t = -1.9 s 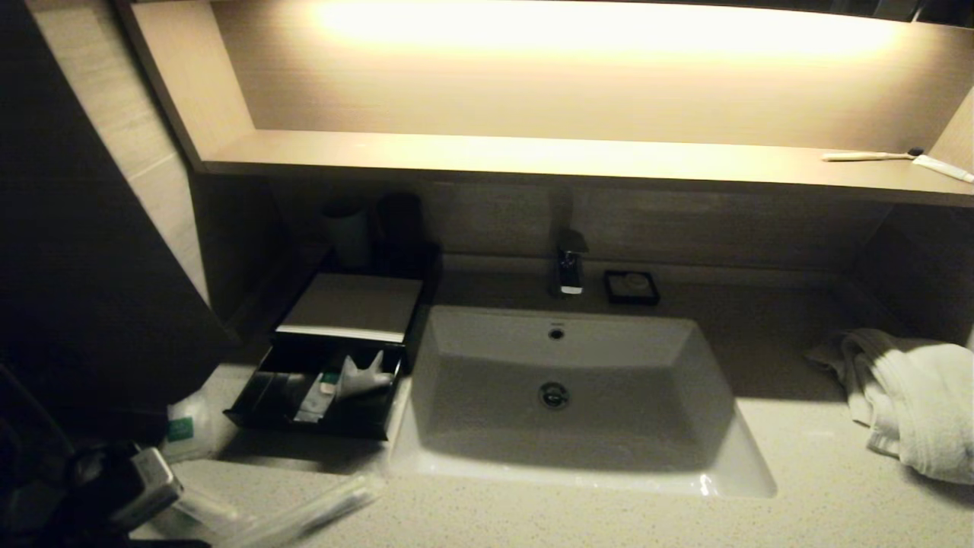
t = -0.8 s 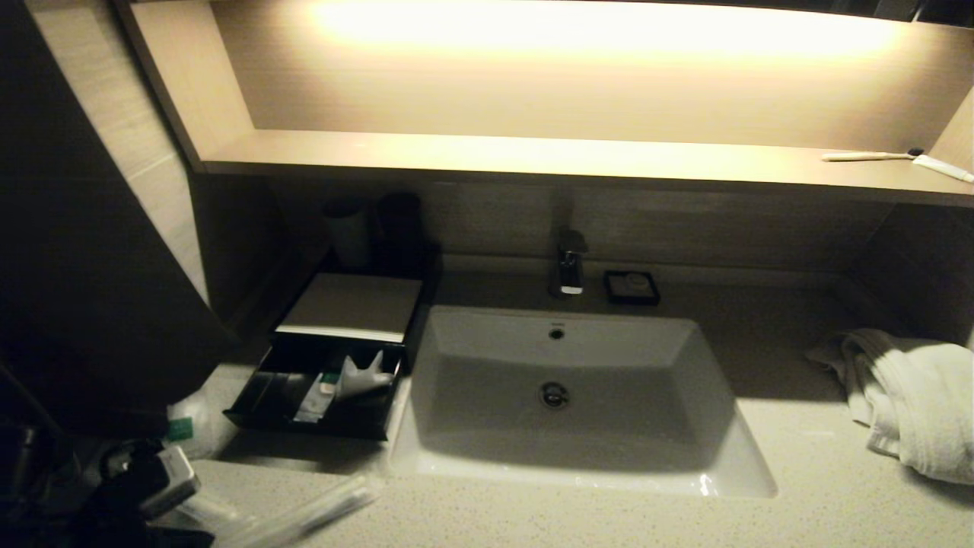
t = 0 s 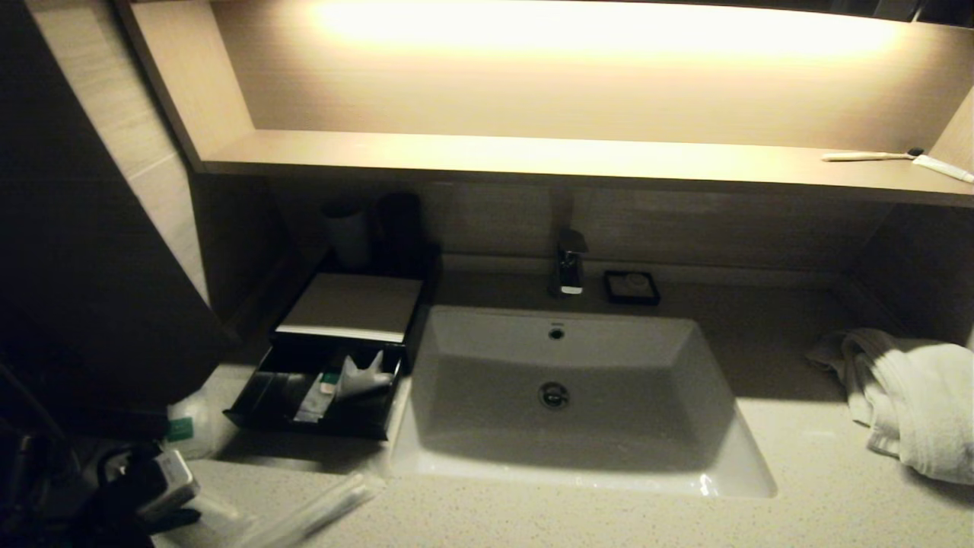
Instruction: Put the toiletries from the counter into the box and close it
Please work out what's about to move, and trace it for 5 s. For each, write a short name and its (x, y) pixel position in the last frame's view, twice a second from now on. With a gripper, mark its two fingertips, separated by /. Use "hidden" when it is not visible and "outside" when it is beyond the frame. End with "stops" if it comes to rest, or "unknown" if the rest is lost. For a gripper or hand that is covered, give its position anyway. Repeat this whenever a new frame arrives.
robot's left gripper: (196, 521)/outside (188, 517)/outside (188, 539)/outside (189, 542)/outside outside outside outside outside outside outside (207, 539)/(208, 541)

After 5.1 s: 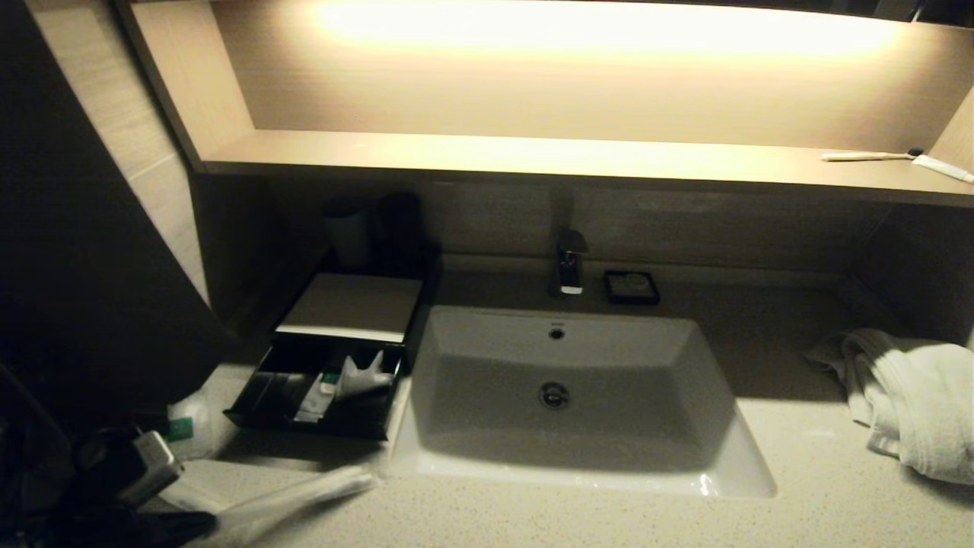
robot's left gripper: (207, 524)/(208, 525) (211, 509)/(212, 511) (206, 513)/(207, 514) (206, 518)/(211, 527) (198, 508)/outside (198, 513)/outside (198, 511)/outside (206, 534)/outside (211, 545)/(212, 546) (215, 532)/(216, 534) (208, 494)/(209, 496)

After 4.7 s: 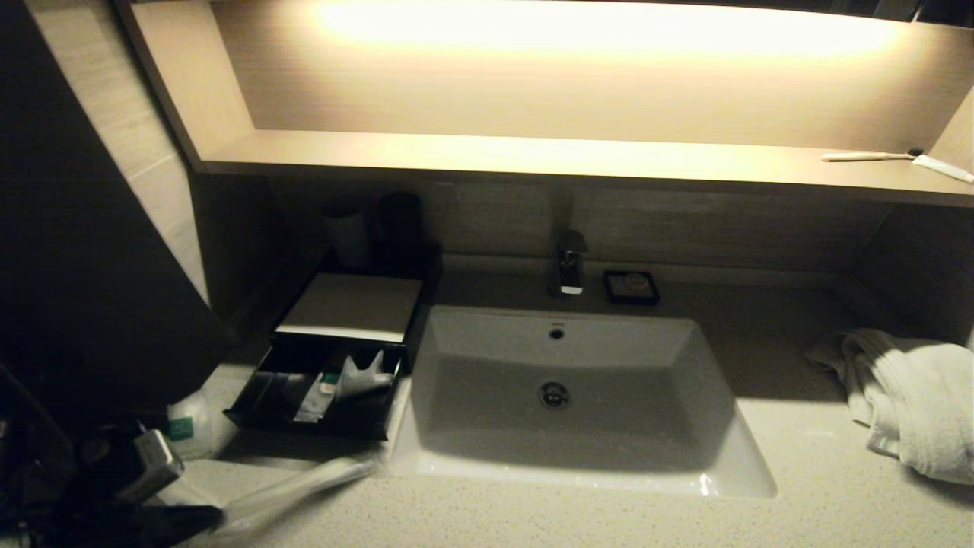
wrapped toothbrush packet: (280, 498) (264, 495) (249, 492) (236, 490) stops
robot's left gripper: (214, 519)/(215, 521) (204, 478)/(205, 479) (193, 450)/(195, 451) (190, 404)/(192, 404) (212, 429)/(214, 430) (193, 452)/(194, 453) (185, 494)/(186, 496) (195, 497)/(196, 498) (196, 508)/(197, 510) (200, 503)/(206, 522) (202, 477)/(219, 534)

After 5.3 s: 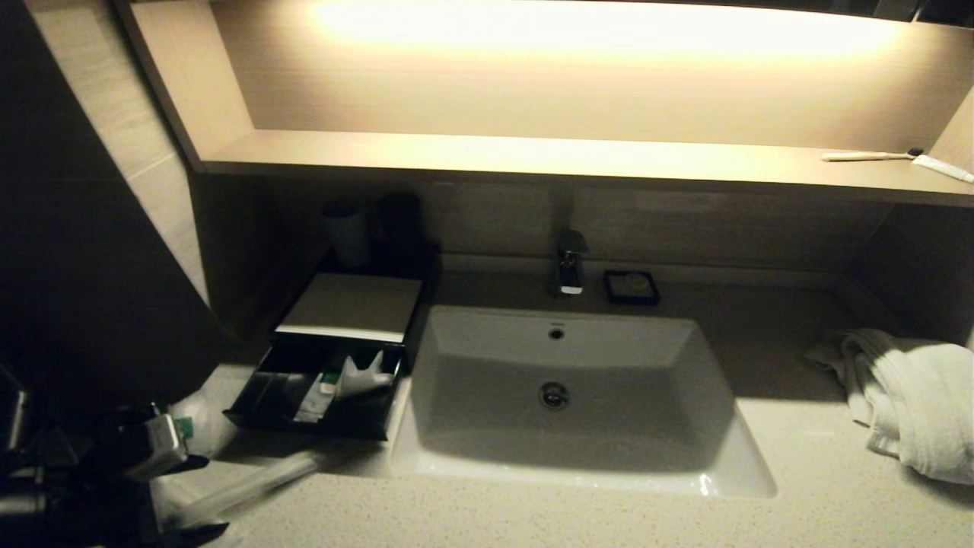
wrapped toothbrush packet: (236, 490) (236, 490) (236, 490) (236, 490) (236, 490) (236, 490) (241, 492) (253, 490) (265, 489) (276, 485) (281, 469)
robot's left gripper: (206, 468)/(224, 534) (210, 473)/outside (213, 480)/outside (214, 487)/outside (217, 482)/outside (219, 485)/outside (222, 496)/(233, 541) (225, 512)/(226, 514) (226, 507)/(227, 509) (248, 506)/(248, 509) (248, 489)/(249, 491)

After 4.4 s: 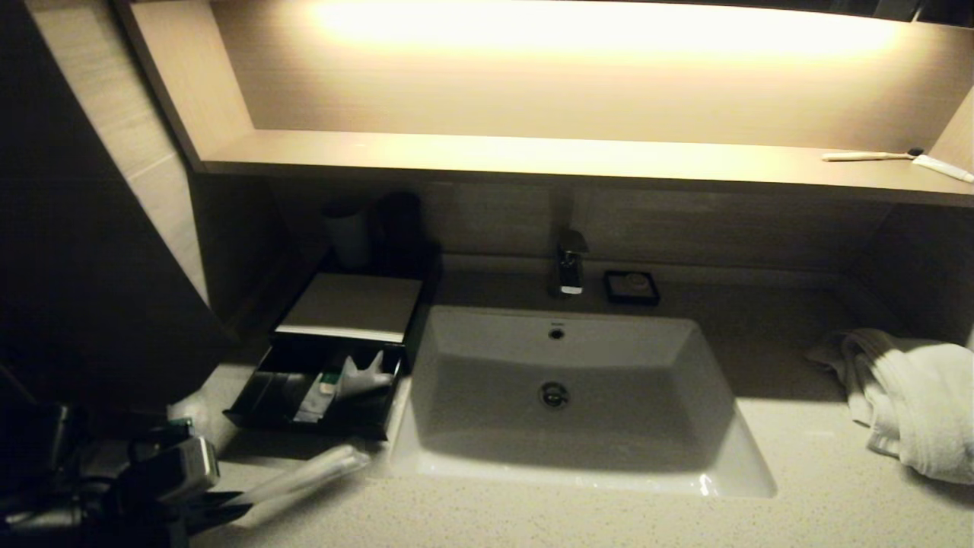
wrapped toothbrush packet: (275, 489) (280, 473) (285, 456) (288, 442) (275, 443) (267, 430) (287, 409) (287, 406) (287, 404) (289, 401) (296, 396)
clear wrapped toiletry packet: hidden hidden hidden hidden (160, 505) (173, 490) (190, 486) (193, 483) (201, 479) (210, 475) (229, 474)
robot's left gripper: (246, 508)/(246, 510) (248, 490)/(248, 492) (257, 487)/(257, 489) (259, 466)/(259, 468) (245, 471)/(246, 472) (238, 462)/(239, 463) (267, 433)/(269, 434) (263, 433)/(264, 434) (272, 423)/(274, 424) (287, 413)/(289, 414) (296, 401)/(298, 401)

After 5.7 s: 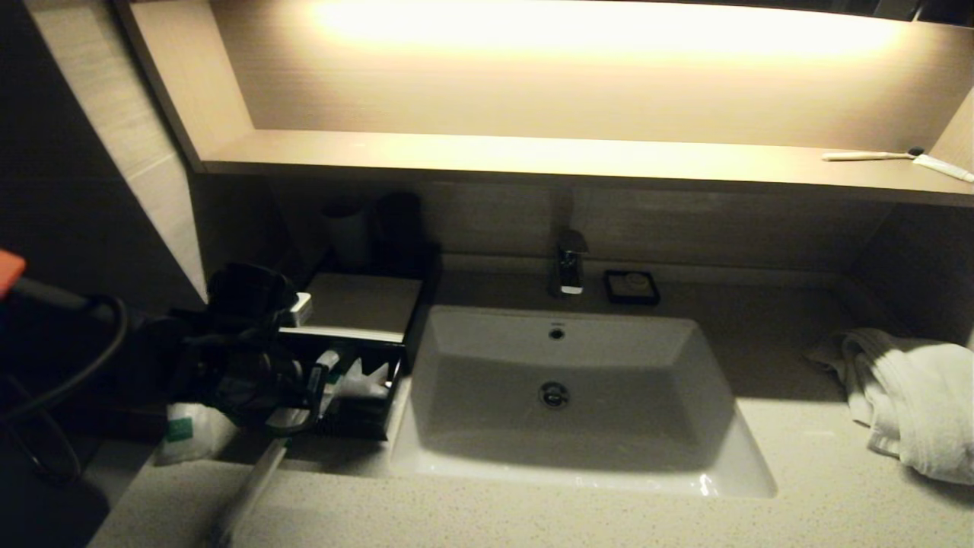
clear wrapped toiletry packet: (259, 476) (259, 468) (259, 460) (262, 454) (266, 448) (268, 448) (267, 459) (270, 455) stops
robot's left gripper: (305, 390)/(307, 390) (312, 388)/(314, 388) (314, 385)/(316, 385) (318, 381)/(320, 381) (318, 378)/(325, 379) (299, 374)/(345, 379) (285, 370)/(347, 377) (266, 364)/(338, 372) (248, 350)/(308, 357) (232, 417)/(233, 418) (201, 478)/(203, 479)

